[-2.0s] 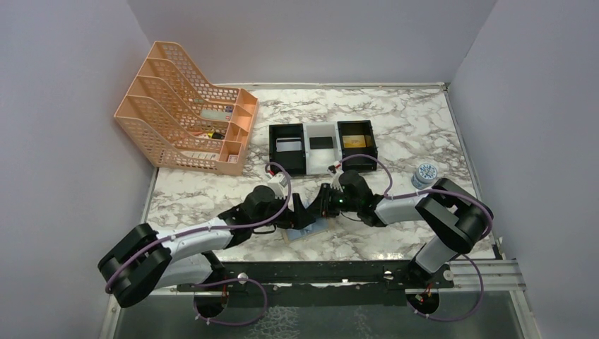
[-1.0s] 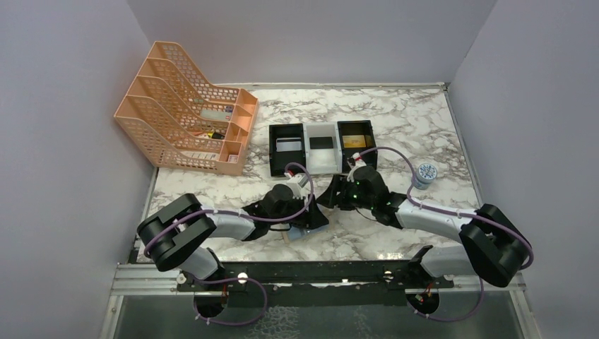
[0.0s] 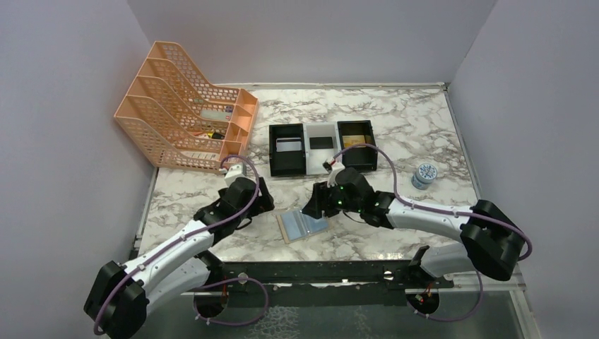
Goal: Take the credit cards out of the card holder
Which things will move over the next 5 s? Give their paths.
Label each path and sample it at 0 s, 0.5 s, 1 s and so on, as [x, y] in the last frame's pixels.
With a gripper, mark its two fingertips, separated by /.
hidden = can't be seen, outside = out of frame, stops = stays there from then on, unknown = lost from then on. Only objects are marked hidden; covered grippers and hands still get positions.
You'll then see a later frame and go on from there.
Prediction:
robot's left gripper: [247, 205]/[272, 198] [239, 205]/[262, 195] [239, 207]/[261, 196] [238, 207]/[261, 196] [246, 207]/[269, 199] [264, 210]/[283, 207] [281, 212]/[297, 213] [296, 217]/[312, 220] [305, 218]/[316, 220] [317, 213]/[328, 215] [305, 202]/[317, 205]
robot's right gripper: [304, 210]/[315, 206] [285, 221]/[296, 214] [282, 224]/[292, 216] [286, 220]/[290, 217] [288, 219]/[289, 218] [291, 210]/[292, 209] [297, 210]/[298, 210] [297, 210]/[299, 210] [298, 207]/[303, 207] [313, 197]/[324, 196] [312, 200]/[323, 198]

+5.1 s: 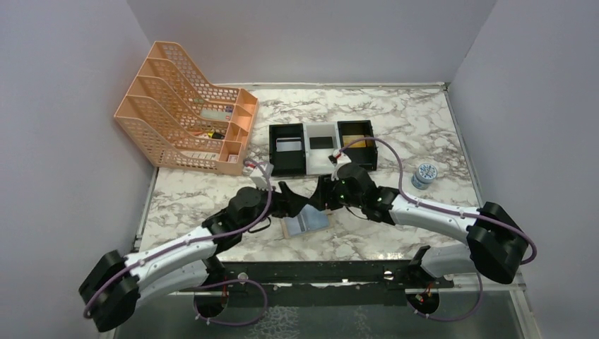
robot's left gripper: [292, 197]/[307, 198] [242, 207]/[263, 199] [238, 208]/[260, 200] [238, 208]/[260, 200] [242, 207]/[264, 199] [249, 207]/[271, 201] [260, 210]/[280, 206] [266, 214]/[283, 212] [281, 217]/[294, 218] [285, 217]/[295, 218] [279, 220]/[289, 220]
robot's right gripper: [309, 201]/[320, 198] [285, 214]/[296, 208] [285, 219]/[295, 213] [286, 216]/[290, 213] stops

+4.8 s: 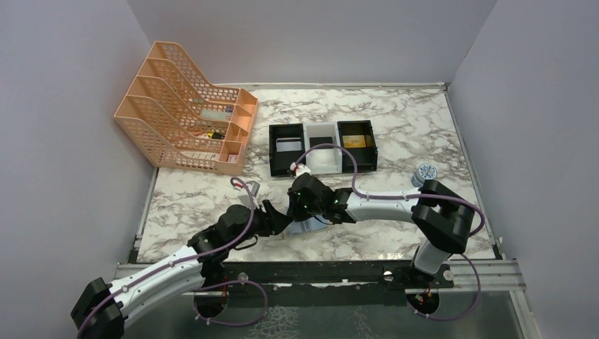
robot's left gripper: [282, 218]/[291, 218] [281, 224]/[290, 224] [291, 219]/[296, 220] [293, 217]/[302, 218] [304, 213]/[318, 214] [301, 207]/[317, 208] [295, 215]/[309, 215] [302, 215]/[310, 216] [306, 215]/[310, 215] stops
robot's right gripper: [288, 213]/[289, 213] [287, 213]/[289, 212] [286, 212]/[288, 211] [293, 203]/[303, 200] [322, 202]/[332, 201] [319, 207]/[326, 206] [314, 218]/[318, 217] stops

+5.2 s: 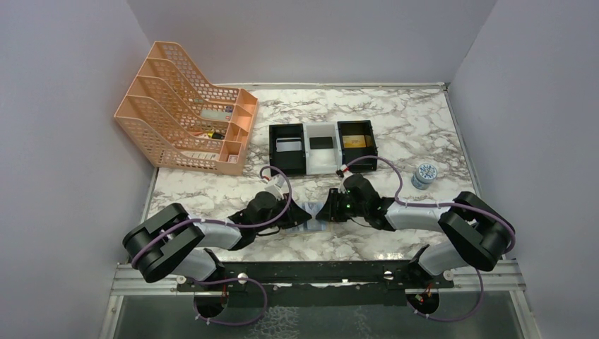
silver credit card: [314, 216] [312, 217] [309, 217] [306, 217] [306, 217] [308, 217] [308, 216] [299, 215] [291, 211] [285, 199] [298, 206]
robot's left gripper: [310, 216]/[312, 215] [308, 218]/[309, 218] [305, 219]/[305, 219] [302, 220]/[303, 220] [301, 220]/[305, 219] [304, 217]/[308, 216] [307, 217]/[307, 217] [296, 212]/[296, 212] [287, 211]/[287, 211] [285, 199]/[286, 199] [296, 207]/[296, 207]

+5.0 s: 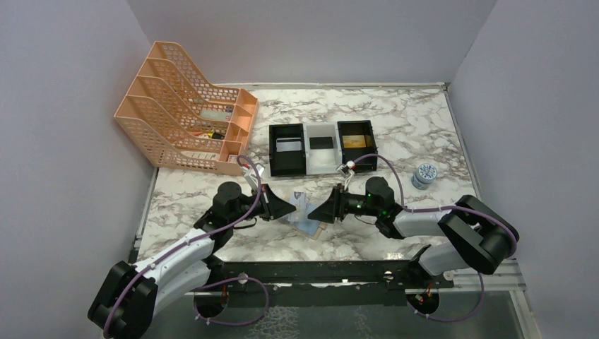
silver credit card: [298, 206] [299, 208] [300, 208] [301, 209] [303, 203] [307, 192] [306, 162] [290, 145] [284, 146] hidden hidden
robot's left gripper: [295, 206]/[295, 206] [297, 208]/[297, 208] [298, 208]/[298, 208] [299, 209]/[299, 209] [299, 209]/[299, 209] [288, 206]/[299, 206] [252, 185]/[276, 181] [235, 184]/[262, 181] [224, 184]/[252, 179] stops
robot's right gripper: [308, 215]/[312, 212] [307, 216]/[309, 212] [307, 214]/[308, 212] [305, 214]/[305, 213] [305, 212]/[305, 212] [310, 196]/[310, 196] [310, 163]/[311, 162] [291, 143]/[293, 142] [293, 139]/[294, 138] [293, 138]/[294, 136] [295, 143]/[296, 139]

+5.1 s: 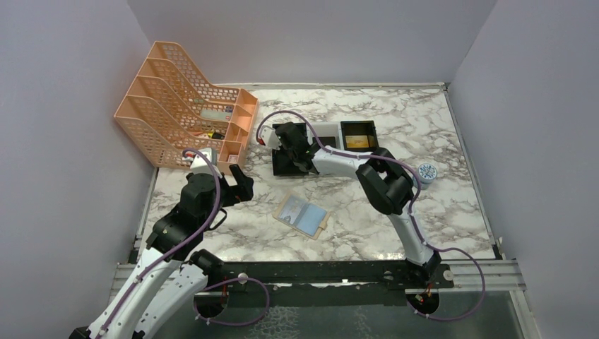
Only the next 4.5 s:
robot's left gripper: [223, 184]/[251, 179] [224, 184]/[252, 180] [229, 185]/[256, 182] [259, 198]/[283, 197] [283, 202]/[298, 203] [291, 214]/[297, 215] [286, 217]/[294, 218] stops
robot's right gripper: [295, 144]/[296, 139] [292, 147]/[295, 140] [296, 157]/[303, 151] [299, 210]/[303, 210] [298, 213]/[302, 213] [300, 211]/[304, 211] [302, 212]/[307, 212] [305, 213]/[307, 214] stops

